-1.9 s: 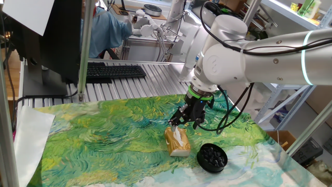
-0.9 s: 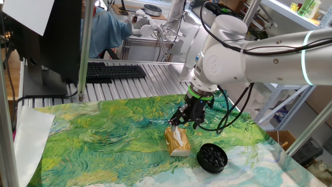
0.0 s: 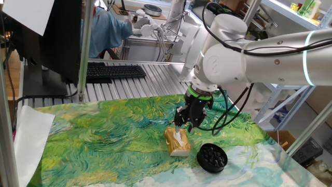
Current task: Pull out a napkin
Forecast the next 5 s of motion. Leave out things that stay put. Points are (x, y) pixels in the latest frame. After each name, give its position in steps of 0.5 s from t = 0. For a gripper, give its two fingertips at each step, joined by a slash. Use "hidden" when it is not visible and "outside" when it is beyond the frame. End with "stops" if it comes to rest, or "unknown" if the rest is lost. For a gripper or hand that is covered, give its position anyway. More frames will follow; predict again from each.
gripper: (176, 131)/(189, 131) (181, 132)/(183, 132) (183, 131)/(183, 131) (182, 126)/(182, 126) (183, 124)/(183, 124) (183, 117)/(183, 117) (182, 117)/(182, 117) (181, 115)/(181, 115) (181, 116)/(181, 116) (180, 116)/(181, 116) (175, 115)/(184, 116)

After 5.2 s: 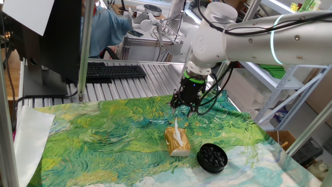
gripper: (173, 114)/(186, 116) (170, 116)/(183, 119) (168, 118)/(181, 121) (169, 118)/(182, 121) (174, 120)/(187, 122) (171, 122)/(183, 125) (170, 123)/(182, 126) (169, 124)/(182, 127) stops

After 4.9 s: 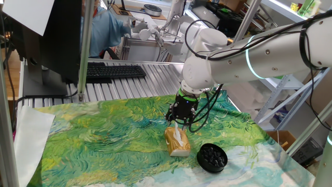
white napkin: (178, 134) (178, 134) (178, 134) (179, 133) (182, 130) (185, 127) (187, 125) (185, 123) (183, 124) (182, 126) (180, 129)
gripper: (168, 126)/(181, 129) (168, 126)/(181, 129) (172, 127)/(177, 128) (175, 127)/(175, 127) (178, 121)/(178, 121) (187, 114)/(187, 114) (190, 110)/(190, 110) (188, 108)/(188, 108) (187, 108)/(187, 108) (185, 110)/(185, 110) (184, 115)/(184, 115)

